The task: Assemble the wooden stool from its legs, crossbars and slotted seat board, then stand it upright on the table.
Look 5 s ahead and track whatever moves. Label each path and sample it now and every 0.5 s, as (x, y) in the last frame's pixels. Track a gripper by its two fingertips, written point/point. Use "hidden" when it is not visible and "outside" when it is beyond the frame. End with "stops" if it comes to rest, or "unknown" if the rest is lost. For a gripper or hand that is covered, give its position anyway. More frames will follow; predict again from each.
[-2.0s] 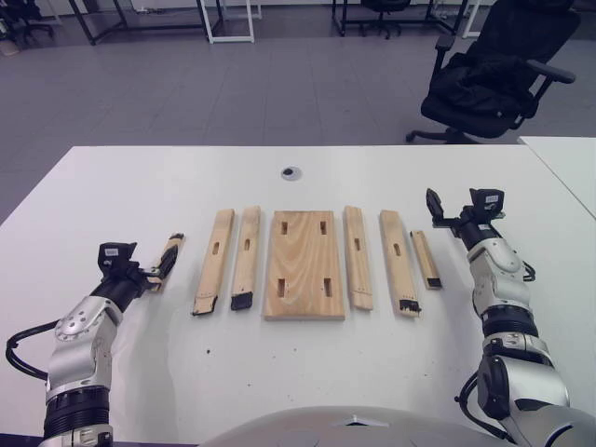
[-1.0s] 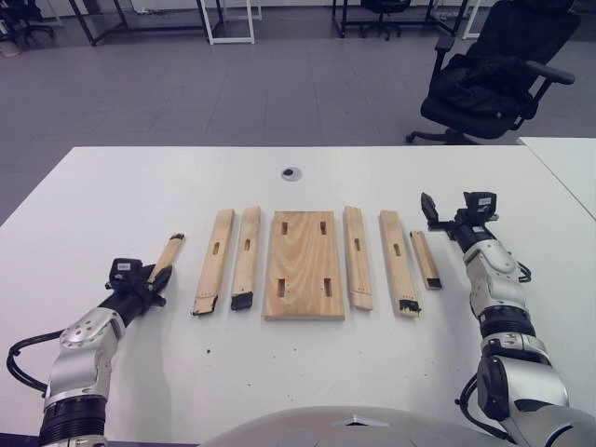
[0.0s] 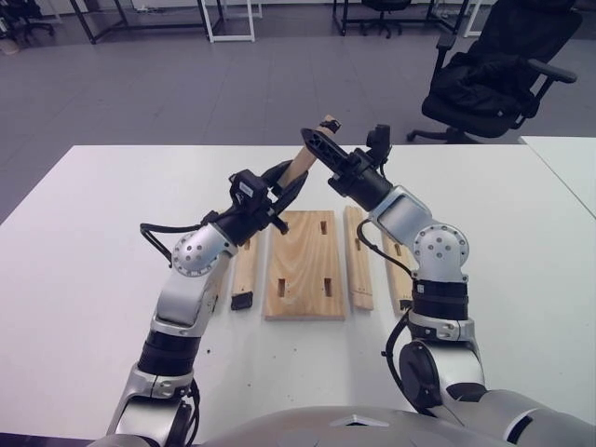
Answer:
short wooden crossbar: (304, 157) (307, 159) (330, 180) (352, 201) (374, 223) (376, 223) (377, 223) (378, 217) (377, 191) (341, 182) (327, 202)
slotted wooden leg: (358, 258) (358, 258) (362, 258) (366, 258) (371, 258) (373, 255) (375, 253) (376, 247) (366, 217) (316, 197) (301, 216)
wooden leg with black tip: (399, 263) (399, 263) (402, 263) (404, 263) (407, 263) (410, 262) (412, 261) stops
left gripper: (293, 160)/(308, 171) (293, 163)/(309, 175) (273, 170)/(293, 182) (252, 178)/(278, 189) (231, 185)/(262, 197) (235, 184)/(266, 195) (240, 183)/(271, 195) (245, 185)/(276, 197) (253, 184)/(279, 191) (281, 165)/(293, 161) (267, 175)/(276, 168)
right gripper: (302, 129)/(314, 133) (308, 131)/(319, 134) (328, 156)/(340, 159) (348, 182)/(360, 183) (368, 207)/(380, 208) (365, 227)/(381, 222) (363, 245)/(383, 235) (366, 250)/(386, 240) (362, 229)/(382, 218) (326, 219)/(343, 198) (314, 229)/(337, 206)

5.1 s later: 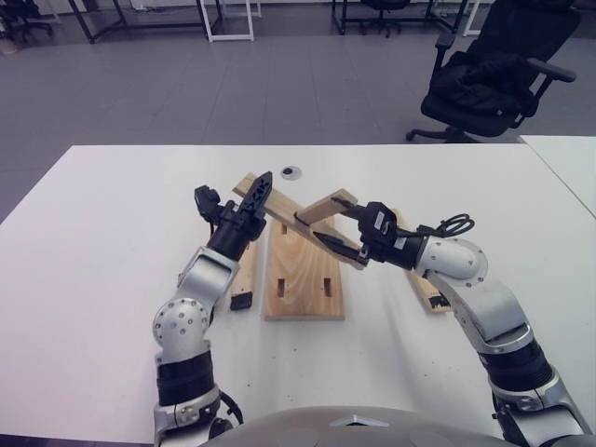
short wooden crossbar: (326, 207) (273, 232) (277, 245) (318, 232) (326, 218) stops
slotted wooden leg: (300, 222) (228, 241) (226, 250) (270, 219) (279, 207) stops
wooden leg with black tip: (246, 258) (246, 258) (246, 258) (248, 258) (247, 258) (247, 258) (247, 257) (248, 251) (234, 98) (312, 77) (341, 83)
slotted wooden seat board: (304, 264) (304, 264) (304, 266) (316, 247) (322, 233) stops
left gripper: (263, 178)/(271, 171) (189, 204)/(203, 194) (193, 210)/(208, 200) (253, 178)/(274, 172) (239, 123)/(282, 128) (224, 160)/(276, 170) (227, 251)/(267, 255) (229, 263)/(256, 265) (205, 123)/(238, 136) (267, 96)/(295, 124) (290, 99)/(312, 132)
right gripper: (313, 232)/(337, 210) (346, 287)/(361, 249) (346, 291)/(363, 254) (353, 272)/(375, 241) (359, 263)/(383, 235) (358, 264)/(382, 238) (357, 267)/(382, 242) (355, 264)/(380, 241) (376, 95)/(395, 94) (398, 11)/(419, 11) (389, 6)/(410, 9)

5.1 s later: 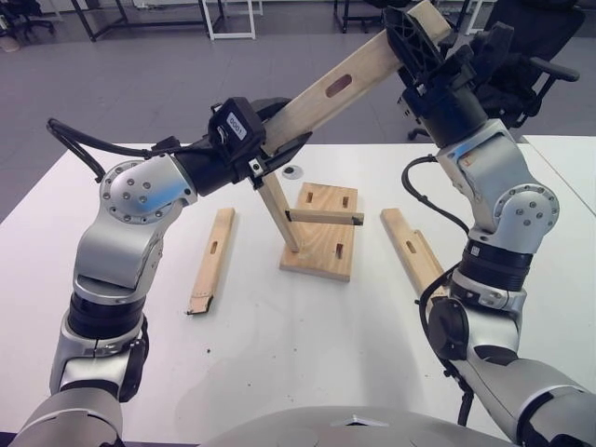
short wooden crossbar: (325, 217) (324, 216) (322, 215) (323, 214) (333, 212) (340, 211) (338, 211) (335, 211) (324, 223) (319, 228) (308, 228)
slotted wooden leg: (276, 206) (275, 206) (274, 207) (276, 209) (290, 216) (301, 221) (300, 223) (300, 225) (279, 223) (272, 228) (261, 222)
wooden leg with black tip: (343, 84) (363, 117) (384, 150) (399, 177) (392, 182) (385, 185) (378, 185) (372, 185) (370, 207) (365, 213) (356, 219)
slotted wooden seat board: (320, 232) (318, 231) (316, 231) (315, 230) (314, 231) (314, 231) (313, 231) (313, 231) (311, 237) (308, 241) (304, 240)
left gripper: (292, 100)/(313, 132) (280, 142)/(299, 175) (268, 184)/(286, 218) (259, 216)/(276, 251) (261, 208)/(281, 241) (261, 200)/(286, 230) (249, 195)/(284, 214) (237, 189)/(283, 197) (216, 182)/(268, 188) (183, 210)/(234, 214) (187, 188)/(242, 193)
right gripper: (386, 7)/(407, 11) (398, 56)/(416, 60) (409, 105)/(426, 108) (416, 144)/(430, 147) (403, 143)/(417, 144) (389, 145)/(404, 146) (366, 165)/(387, 161) (344, 184)/(370, 177) (349, 211)/(375, 200) (398, 248)/(416, 231) (365, 211)/(390, 189)

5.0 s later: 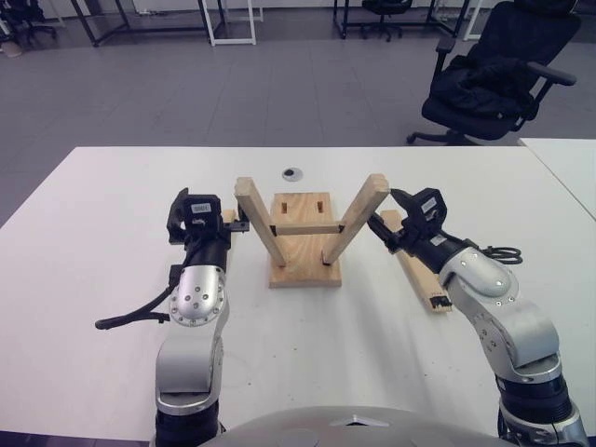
short wooden crossbar: (308, 228) (310, 226) (311, 225) (311, 228) (301, 231) (262, 256) (253, 223) (290, 197) (326, 171) (320, 172) (318, 172)
slotted wooden leg: (261, 222) (262, 220) (264, 220) (264, 222) (266, 232) (290, 287) (229, 251) (259, 207) (289, 162) (283, 165) (280, 167)
wooden leg with black tip: (356, 219) (358, 216) (359, 215) (359, 217) (337, 217) (237, 224) (261, 190) (312, 178) (363, 166) (357, 165) (354, 165)
slotted wooden seat board: (304, 240) (306, 238) (307, 236) (306, 237) (305, 242) (307, 276) (304, 273) (311, 260) (319, 247) stops
left gripper: (187, 188)/(242, 193) (172, 137)/(230, 146) (176, 102)/(234, 117) (197, 126)/(248, 145) (153, 159)/(201, 176) (212, 263)/(234, 301) (210, 230)/(238, 260) (240, 220)/(263, 251) (269, 210)/(287, 242) (266, 218)/(283, 254) (262, 219)/(281, 255)
right gripper: (365, 211)/(390, 189) (406, 128)/(430, 114) (417, 84)/(440, 77) (352, 161)/(373, 152) (352, 189)/(370, 173) (362, 240)/(373, 218) (368, 281)/(370, 251) (361, 275)/(363, 246) (355, 269)/(357, 241) (360, 238)/(372, 215) (373, 230)/(390, 212)

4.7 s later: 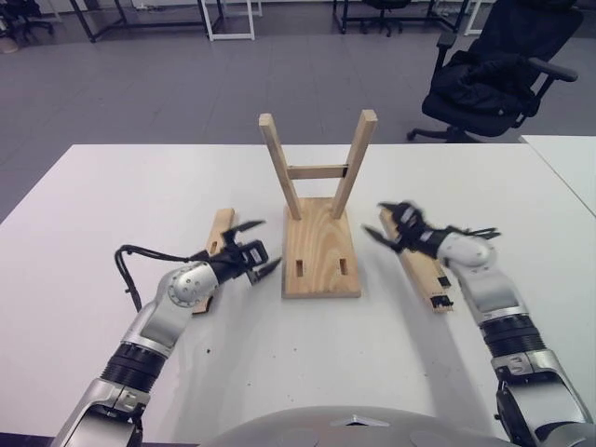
short wooden crossbar: (431, 260) (430, 260) (429, 259) (421, 252) (384, 216) (346, 180) (306, 188) (265, 206) (179, 222) (180, 228) (186, 229)
left gripper: (264, 221)/(281, 259) (260, 217)/(281, 253) (255, 213)/(281, 246) (256, 204)/(283, 232) (278, 174)/(297, 187) (299, 144)/(311, 141) (276, 156)/(286, 151) (242, 180)/(251, 175) (156, 200)/(165, 197) (158, 210)/(167, 205) (167, 211)/(176, 206)
right gripper: (362, 225)/(378, 204) (380, 233)/(398, 217) (398, 241)/(418, 229) (405, 242)/(426, 233) (369, 213)/(386, 200) (332, 185)/(346, 168) (320, 183)/(335, 161) (314, 188)/(332, 160) (320, 185)/(343, 157) (389, 200)/(412, 195) (378, 220)/(400, 210)

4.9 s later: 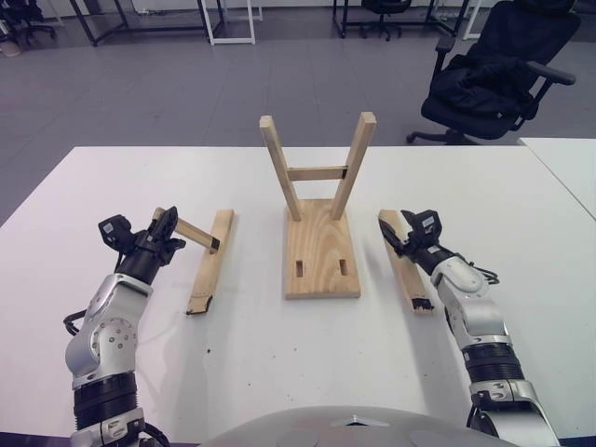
short wooden crossbar: (186, 229) (187, 230) (187, 231) (187, 232) (184, 230) (182, 229) (182, 229) (186, 228) (80, 86) (267, 110) (303, 155)
wooden leg with black tip: (210, 262) (209, 263) (208, 264) (206, 265) (200, 263) (195, 262) (195, 262) (198, 261) (142, 114) (306, 147) (329, 179)
left gripper: (167, 210)/(175, 206) (169, 211)/(177, 206) (171, 211)/(180, 207) (172, 213)/(183, 209) (169, 220)/(189, 218) (169, 231)/(196, 231) (173, 258)/(200, 260) (178, 274)/(203, 276) (117, 152)/(155, 156) (264, 170)/(291, 193) (283, 195)/(304, 219)
right gripper: (379, 219)/(401, 210) (374, 223)/(395, 212) (368, 227)/(389, 215) (364, 230)/(383, 217) (361, 231)/(381, 218) (358, 231)/(378, 218) (356, 233)/(376, 220) (357, 232)/(377, 219) (376, 142)/(403, 139) (361, 64)/(374, 73) (351, 108)/(364, 115)

